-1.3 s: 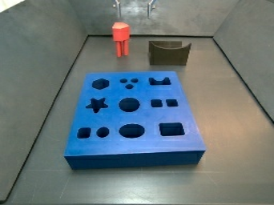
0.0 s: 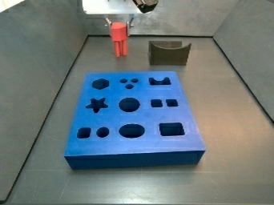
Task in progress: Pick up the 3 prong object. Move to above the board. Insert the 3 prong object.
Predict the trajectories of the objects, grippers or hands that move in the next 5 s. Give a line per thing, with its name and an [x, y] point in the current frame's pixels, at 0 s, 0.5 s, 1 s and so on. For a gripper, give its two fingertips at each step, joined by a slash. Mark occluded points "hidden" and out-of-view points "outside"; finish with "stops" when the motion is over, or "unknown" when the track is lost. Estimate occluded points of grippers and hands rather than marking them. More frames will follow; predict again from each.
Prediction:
red three-prong peg: [119, 39] [119, 39] [117, 39] [110, 29] [103, 13] [98, 1] hidden hidden hidden [118, 0] [125, 0]
gripper: [127, 36]/[116, 36] [126, 36]/[115, 36] [125, 36]/[114, 36] [117, 25]/[106, 25] [110, 8]/[98, 8] outside outside outside outside outside outside

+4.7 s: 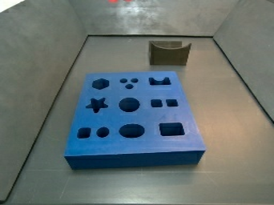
red three-prong peg: [118, 0] [129, 0] [129, 11] [128, 22] [127, 33] [123, 42] [123, 52] [126, 58] [126, 61] [123, 62] [125, 68]
gripper: outside outside outside [140, 13]/[120, 16] [136, 25]/[119, 30] [132, 33]/[117, 39] [130, 43]/[117, 50] [135, 52]/[123, 59] [131, 53]/[118, 59] [131, 54]/[118, 60] [133, 57]/[119, 64]

